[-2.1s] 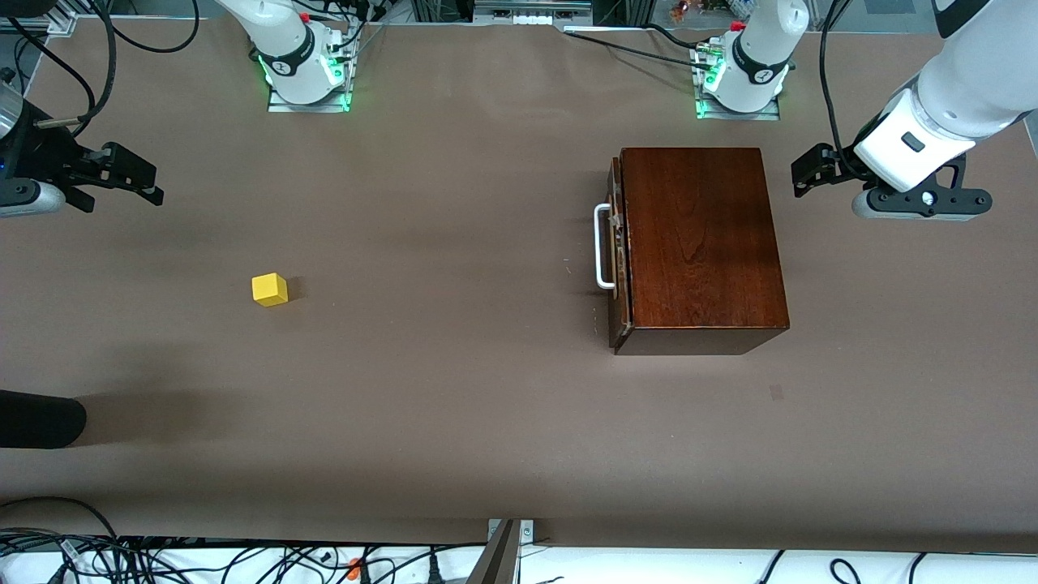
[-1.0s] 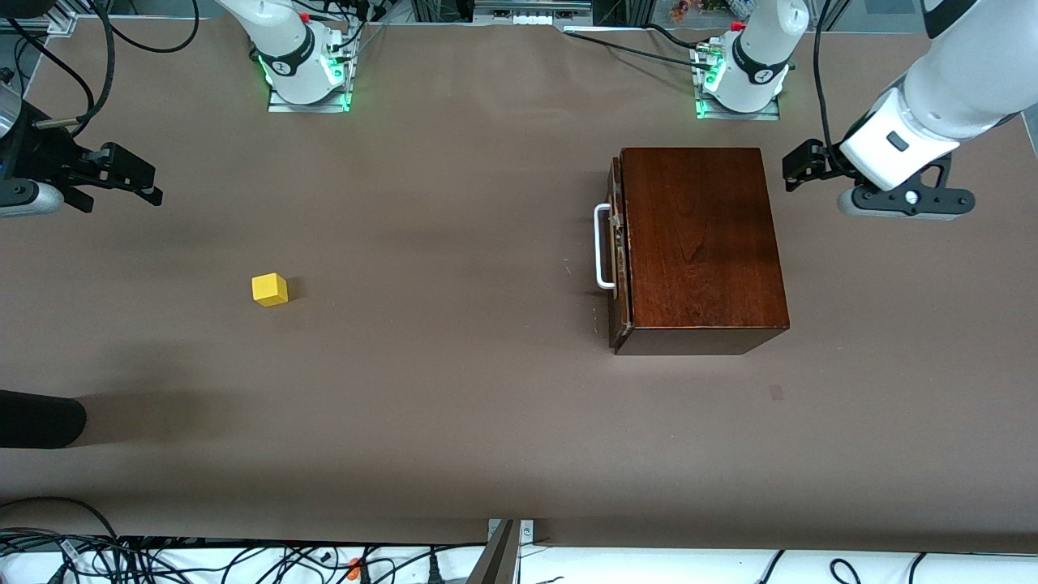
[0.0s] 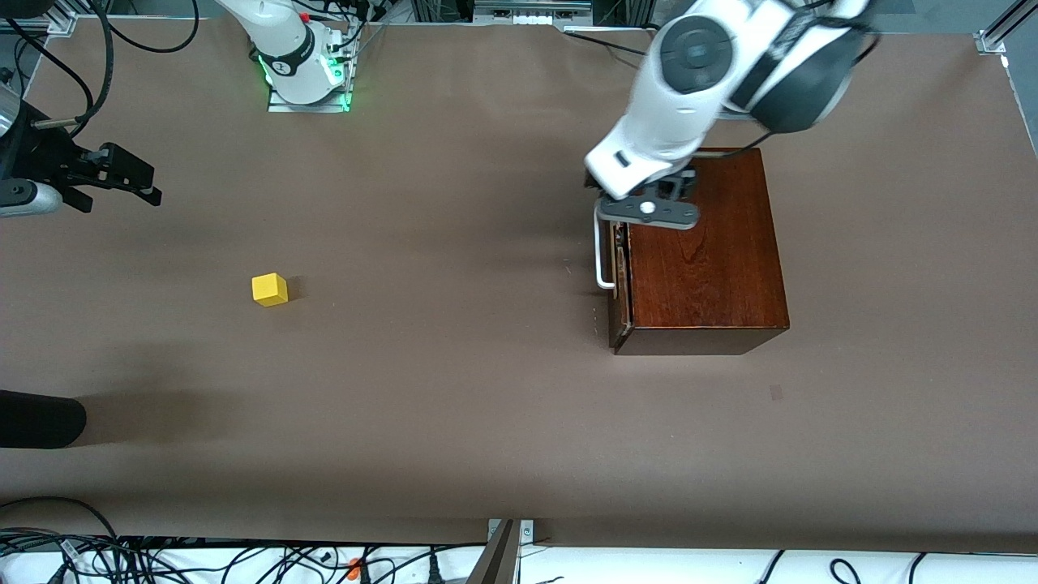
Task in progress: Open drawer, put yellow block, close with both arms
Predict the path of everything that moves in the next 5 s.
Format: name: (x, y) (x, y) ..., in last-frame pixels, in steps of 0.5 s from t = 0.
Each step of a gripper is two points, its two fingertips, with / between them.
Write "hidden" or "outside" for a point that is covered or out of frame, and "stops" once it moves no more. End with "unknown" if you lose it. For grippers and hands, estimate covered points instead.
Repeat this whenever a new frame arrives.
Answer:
wooden drawer with white handle: (688, 247) (688, 247) (688, 247) (688, 247) (686, 247) (672, 247) (659, 247) (653, 247) (647, 247) stops
robot's left gripper: (603, 193)/(658, 200) (550, 217)/(599, 218) (554, 234)/(600, 234) (559, 244)/(604, 244) (557, 248)/(600, 247) (544, 249)/(588, 248) (526, 247)/(571, 246) (525, 248)/(569, 246) (513, 247)/(557, 246) (510, 247)/(555, 246) (507, 239)/(553, 237)
robot's right gripper: (93, 206)/(156, 200) (92, 206)/(156, 200) (92, 206)/(155, 200) (86, 210)/(148, 205) (89, 222)/(151, 218) (92, 224)/(153, 220) (156, 267)/(207, 264) (207, 294)/(252, 292) (235, 297)/(277, 294) (245, 295)/(284, 291) (254, 290)/(283, 286)

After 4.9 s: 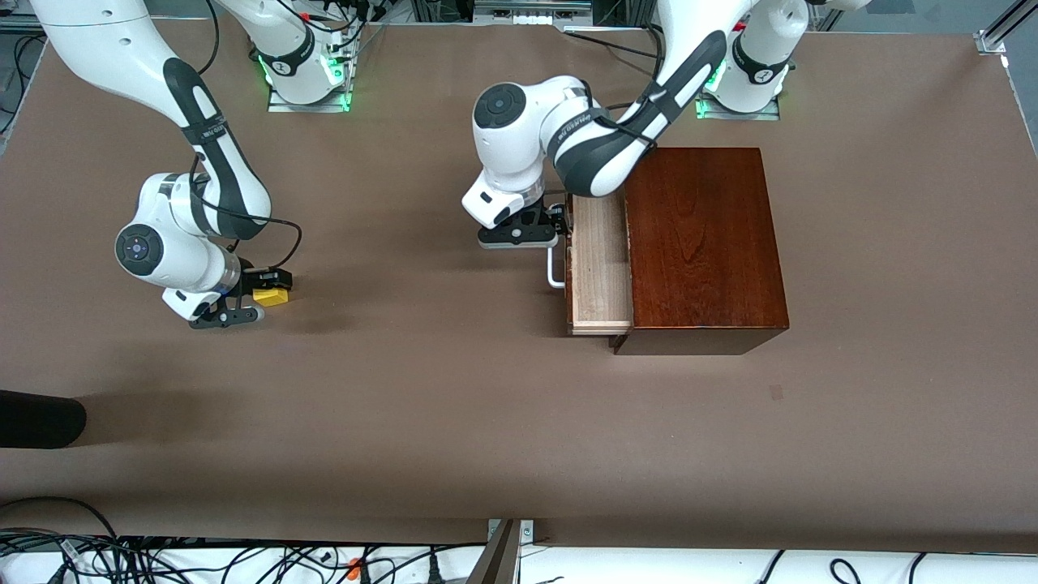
yellow block: (269, 289) (269, 293) (268, 298) (327, 289) (467, 250) (557, 222) (589, 227) stops
robot's left gripper: (506, 242)/(552, 240) (528, 217)/(578, 216) (608, 212)/(668, 216) (700, 212)/(766, 221) (803, 206)/(870, 214) (828, 222)/(893, 226) (842, 219)/(906, 222) (839, 206)/(903, 209) stops
robot's right gripper: (251, 290)/(285, 286) (256, 290)/(280, 287) (248, 299)/(273, 293) (305, 292)/(331, 277) (443, 263)/(463, 240) (542, 236)/(554, 210) (583, 239)/(587, 215) (592, 234)/(593, 210) (586, 241)/(587, 217) (586, 243)/(587, 215) (581, 247)/(585, 205)

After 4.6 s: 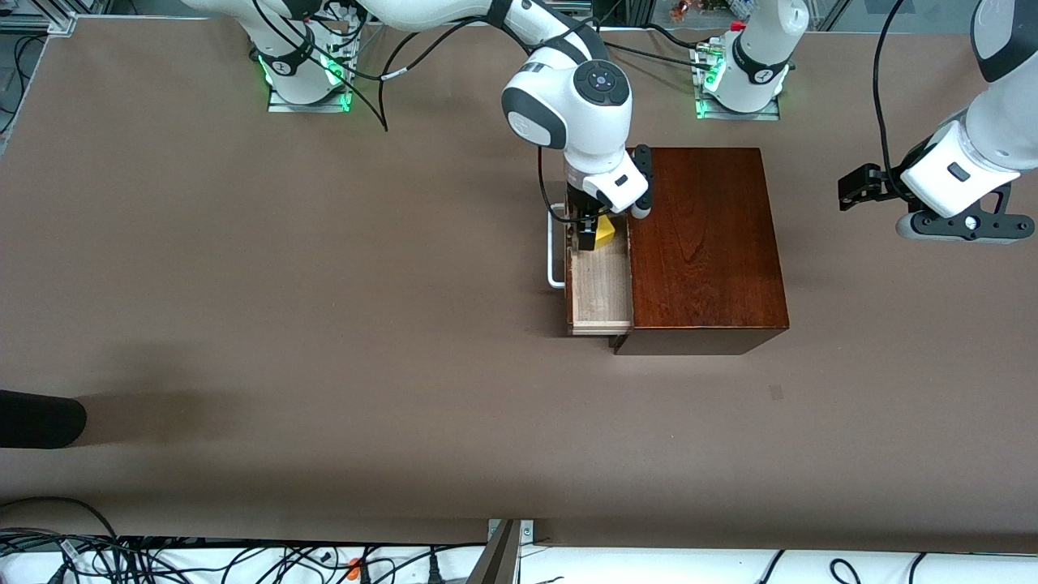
yellow block: (597, 229) (597, 229) (597, 229) (597, 229) (597, 229) (597, 229) (597, 229) (606, 229) (620, 229) hidden hidden
wooden drawer with white handle: (641, 247) (641, 247) (641, 247) (641, 247) (641, 247) (641, 247) (642, 247) (653, 247) (670, 247) (688, 247) (689, 247)
robot's left gripper: (844, 203)/(908, 207) (844, 202)/(908, 207) (797, 181)/(855, 207) (678, 149)/(708, 197) (561, 170)/(564, 220) (529, 205)/(521, 247) (539, 216)/(530, 256) (551, 216)/(542, 257) (568, 219)/(561, 261) (588, 234)/(583, 277) (589, 234)/(584, 278)
robot's right gripper: (585, 247)/(586, 213) (570, 243)/(576, 199) (420, 275)/(454, 225) (222, 267)/(285, 224) (132, 206)/(203, 187) (106, 194)/(173, 184) (104, 192)/(170, 185) (107, 199)/(173, 192) (102, 200)/(168, 194) stops

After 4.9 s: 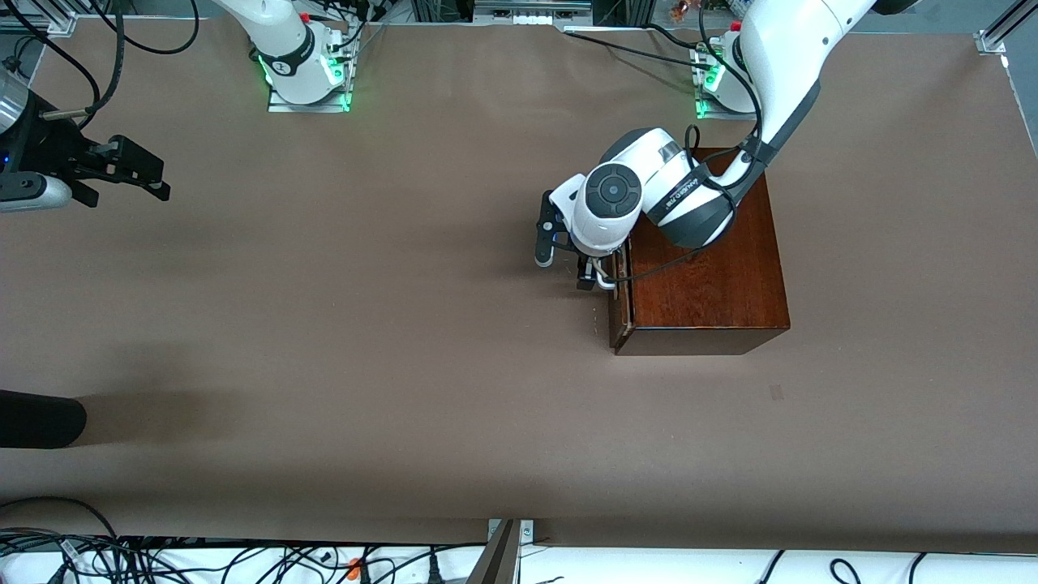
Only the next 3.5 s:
robot's left gripper: (589, 234)/(584, 278) (591, 236)/(586, 279) (592, 237)/(588, 280) (593, 238)/(589, 282) (621, 194)/(636, 243) (724, 188)/(766, 233) (819, 190)/(879, 224) (874, 203)/(945, 213)
robot's right gripper: (98, 200)/(164, 195) (98, 201)/(164, 195) (97, 201)/(162, 195) (91, 201)/(156, 197) (75, 201)/(140, 199) stops

